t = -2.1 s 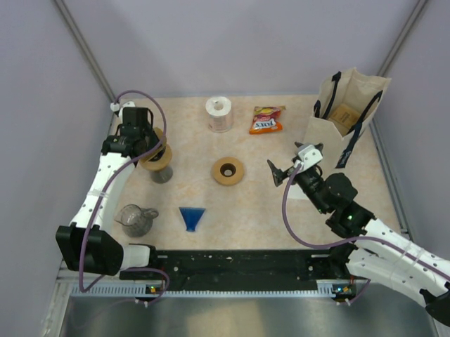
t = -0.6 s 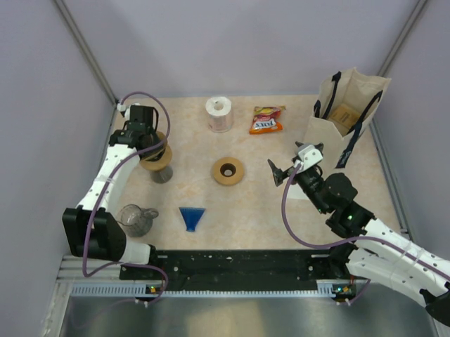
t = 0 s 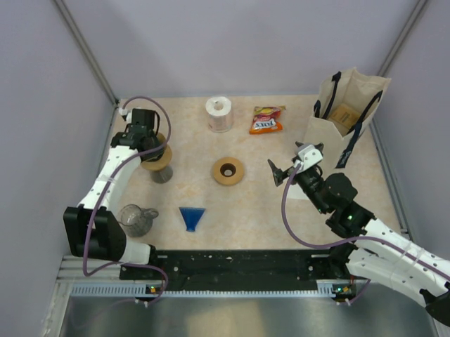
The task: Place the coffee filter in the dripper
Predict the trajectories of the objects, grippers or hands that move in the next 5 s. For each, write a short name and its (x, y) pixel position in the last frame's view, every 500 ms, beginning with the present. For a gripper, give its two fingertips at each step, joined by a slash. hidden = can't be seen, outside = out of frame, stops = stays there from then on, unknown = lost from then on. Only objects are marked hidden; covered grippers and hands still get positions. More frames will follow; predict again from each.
robot's left gripper: (150, 154)/(156, 152) (151, 150)/(157, 147) (151, 147)/(156, 145) (151, 145)/(154, 143) (149, 138)/(152, 136) (153, 139)/(155, 138) (153, 139)/(156, 138) (150, 137)/(156, 134) (141, 137)/(164, 125) (138, 156)/(160, 142) (150, 185)/(172, 173)

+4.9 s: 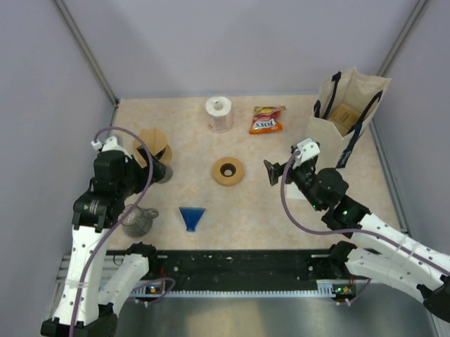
wooden ring holder: (228, 171) (228, 171) (228, 171) (228, 171) (228, 173) (230, 185) (230, 189) (229, 190) (208, 193) (171, 198) (145, 202)
robot's left gripper: (142, 179)/(165, 166) (173, 190)/(192, 180) (198, 189)/(217, 183) (197, 187)/(217, 182) (195, 187)/(215, 182) (195, 186)/(213, 181) (208, 186)/(218, 184) (218, 184)/(220, 184) (204, 190)/(206, 189) (157, 202)/(159, 200) (132, 205)/(133, 202)
robot's right gripper: (265, 160)/(291, 146) (252, 163)/(275, 159) (233, 166)/(253, 165) (231, 170)/(245, 169) (234, 169)/(241, 168) (235, 181)/(241, 178) (232, 186)/(236, 181) (232, 184)/(236, 178) (234, 179)/(248, 162) (241, 171)/(259, 157) (242, 170)/(260, 156)

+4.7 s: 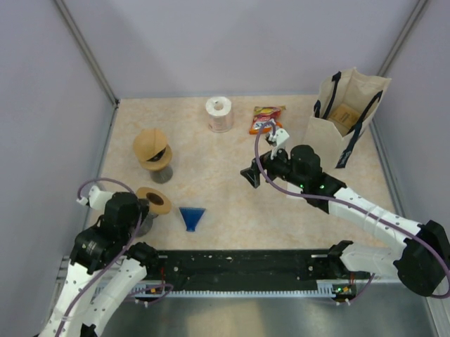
wooden ring holder: (153, 201) (137, 203) (134, 207) (134, 208) (134, 208) (134, 209) (134, 212) (133, 215) stops
robot's left gripper: (144, 203)/(145, 200) (126, 208)/(126, 205) (126, 213)/(126, 210) (126, 214)/(126, 211) (127, 216)/(127, 211) (127, 219)/(124, 203) (127, 218)/(122, 194) (125, 218)/(120, 193) (123, 205)/(136, 179) (127, 214)/(145, 192) (131, 214)/(148, 194)
robot's right gripper: (241, 171)/(259, 157) (242, 170)/(261, 156) (242, 172)/(261, 158) (242, 172)/(261, 159) (242, 172)/(261, 159) (242, 173)/(261, 160) (242, 173)/(261, 160) (242, 173)/(261, 160) (242, 175)/(261, 162) (243, 177)/(262, 164) (244, 178)/(263, 165)

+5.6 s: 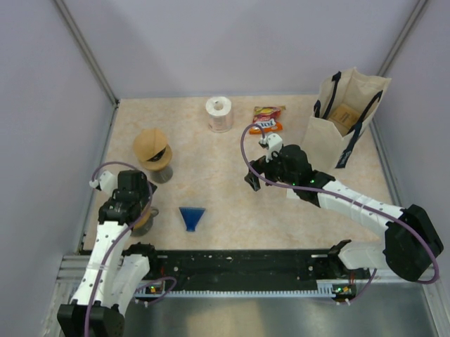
wooden ring holder: (134, 215) (136, 210) stops
blue cone dripper: (192, 217) (192, 217) (192, 217) (192, 217) (192, 217) (192, 217) (193, 217) (186, 205) (157, 192) (138, 191) (131, 191)
robot's left gripper: (134, 209)/(148, 188) (135, 202)/(150, 182) (137, 198)/(155, 178) (169, 205)/(188, 192) (173, 211)/(191, 198) (174, 217)/(189, 207) (182, 212)/(183, 212) (175, 198)/(175, 198) (139, 197)/(139, 197) (123, 202)/(123, 202) (116, 203)/(116, 203)
robot's right gripper: (245, 178)/(264, 165) (246, 177)/(265, 165) (247, 176)/(266, 164) (254, 168)/(276, 157) (259, 164)/(283, 155) (261, 163)/(285, 154) (261, 163)/(285, 154) (262, 164)/(285, 155) (261, 166)/(285, 156) stops

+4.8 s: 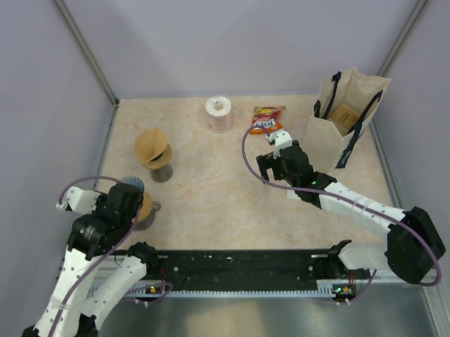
robot's left gripper: (116, 201)/(116, 201) (119, 202)/(119, 202) (119, 203)/(119, 203) (120, 207)/(120, 207) (122, 209)/(122, 209) (125, 214)/(128, 207) (120, 217)/(129, 198) (109, 207)/(121, 181) (163, 178)/(184, 167) (196, 181)/(218, 177) (199, 183)/(220, 179)
robot's right gripper: (261, 168)/(284, 157) (261, 168)/(284, 157) (261, 168)/(284, 158) (261, 168)/(283, 158) (260, 169)/(283, 158) (260, 169)/(283, 158) (260, 169)/(283, 158) (262, 169)/(285, 159) (274, 172)/(299, 169) (299, 186)/(322, 190) (298, 187)/(320, 192)

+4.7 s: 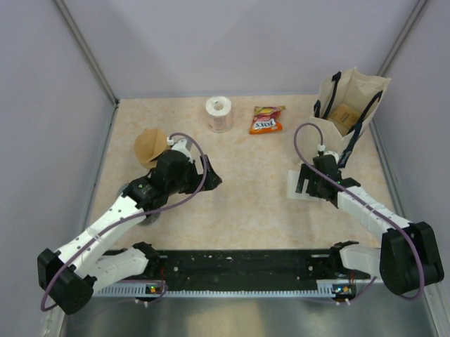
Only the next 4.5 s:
white paper coffee filter: (302, 185) (302, 185) (297, 185) (294, 185) (293, 185) (290, 188) (286, 192) (282, 193) stops
robot's right gripper: (299, 187)/(321, 192) (297, 183)/(318, 189) (293, 183)/(312, 186) (290, 181)/(308, 184) (285, 173)/(302, 172) (283, 178)/(294, 177) (285, 181)/(291, 181) (285, 182)/(288, 181) (283, 180)/(283, 180) (275, 175)/(283, 172)

